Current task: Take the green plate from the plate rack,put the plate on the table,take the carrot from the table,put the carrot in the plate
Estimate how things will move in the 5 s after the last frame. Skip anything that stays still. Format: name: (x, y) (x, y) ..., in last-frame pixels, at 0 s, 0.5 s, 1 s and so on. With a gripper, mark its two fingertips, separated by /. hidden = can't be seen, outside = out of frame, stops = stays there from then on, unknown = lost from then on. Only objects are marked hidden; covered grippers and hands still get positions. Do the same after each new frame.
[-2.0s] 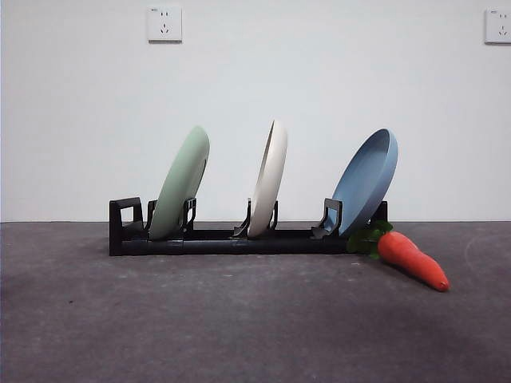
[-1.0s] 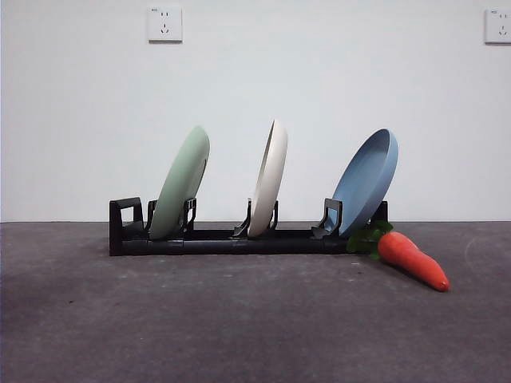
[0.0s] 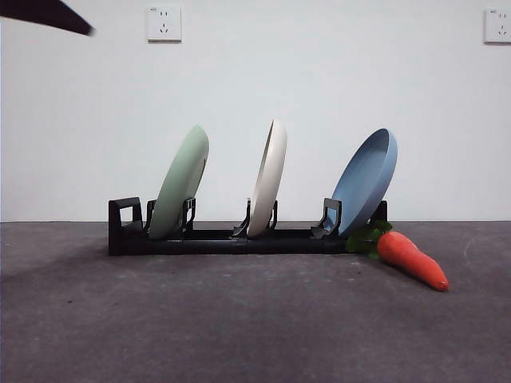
green plate: (180, 183) (180, 183) (180, 178) (181, 155) (157, 29) (149, 116) (206, 264) (207, 283) stops
left gripper: (93, 33)/(132, 0) (170, 122)/(213, 118) (179, 151)/(210, 153) (177, 125)/(199, 131) outside (167, 94)/(176, 109) (209, 261)/(214, 287) (213, 282)/(224, 313) outside outside outside
right gripper: outside outside outside outside outside outside outside outside (432, 75)/(503, 114) (389, 182)/(456, 200) (375, 248)/(425, 250)

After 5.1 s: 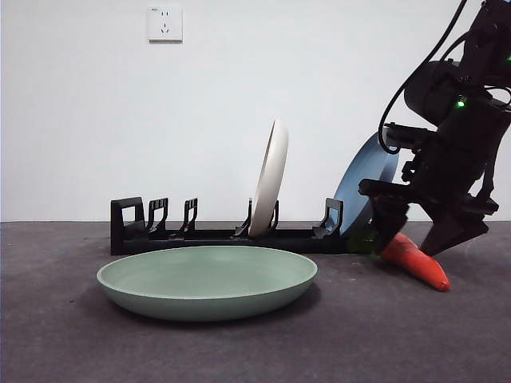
orange carrot with green leaves: (401, 255) (397, 252) (242, 208) (220, 263) stops
right gripper: (377, 254)/(422, 254) (381, 254)/(411, 248) (230, 208)/(265, 207) (208, 237)/(254, 242) (264, 125)/(338, 157) (454, 57)/(509, 100) outside outside outside outside outside

